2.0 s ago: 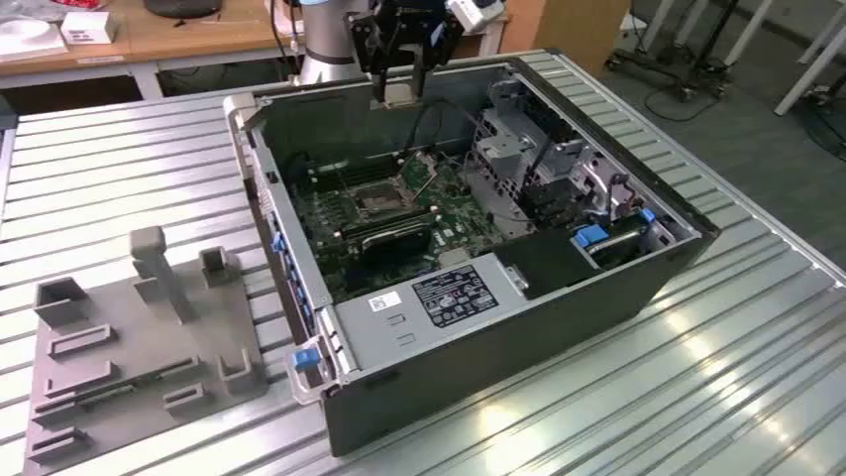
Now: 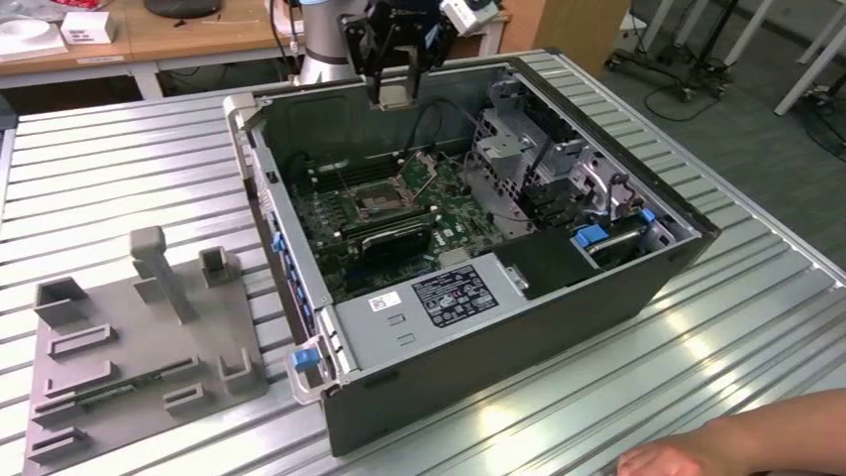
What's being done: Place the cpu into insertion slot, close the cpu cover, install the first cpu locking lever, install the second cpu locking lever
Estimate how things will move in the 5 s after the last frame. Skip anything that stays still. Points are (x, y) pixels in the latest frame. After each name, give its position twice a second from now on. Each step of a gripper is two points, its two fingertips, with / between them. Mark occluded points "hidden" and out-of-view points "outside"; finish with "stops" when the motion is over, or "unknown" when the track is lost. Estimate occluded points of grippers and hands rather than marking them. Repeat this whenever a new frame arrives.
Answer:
silver square CPU chip: (394, 97) (393, 99) (392, 101) (391, 104) (390, 106) (390, 107) stops
gripper: (409, 99)/(377, 104) (407, 100)/(375, 105) (407, 102)/(375, 107) (407, 105)/(375, 110) (406, 108)/(374, 113) (406, 109)/(373, 114) (405, 110)/(373, 115) stops

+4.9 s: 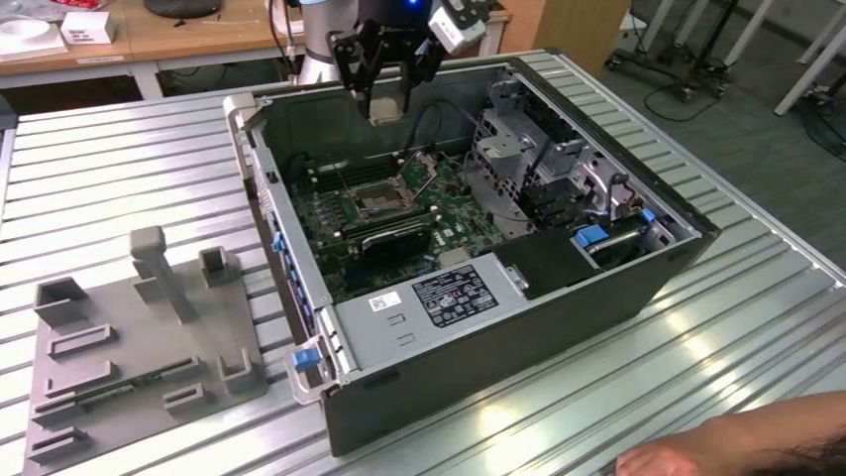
silver square CPU chip: (385, 111) (385, 111) (384, 113) (383, 115) (383, 117) (381, 120) (379, 121) (378, 122) (377, 123) stops
gripper: (400, 113)/(367, 118) (400, 113)/(367, 119) (400, 114)/(367, 119) (400, 117)/(367, 122) (399, 119)/(367, 125) (398, 121)/(366, 127) (395, 123)/(362, 128) (394, 124)/(361, 129) stops

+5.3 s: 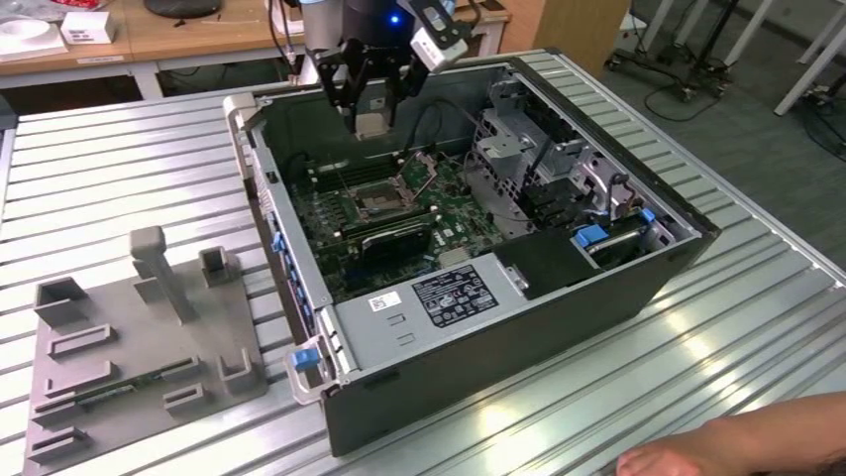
silver square CPU chip: (370, 126) (368, 126) (366, 127) (365, 129) (365, 129) (365, 133) (365, 136) (365, 140) stops
gripper: (387, 127)/(354, 132) (385, 127)/(352, 133) (383, 128)/(350, 134) (381, 129)/(348, 134) (381, 130)/(348, 136) (380, 135)/(348, 141) (380, 141)/(348, 147) stops

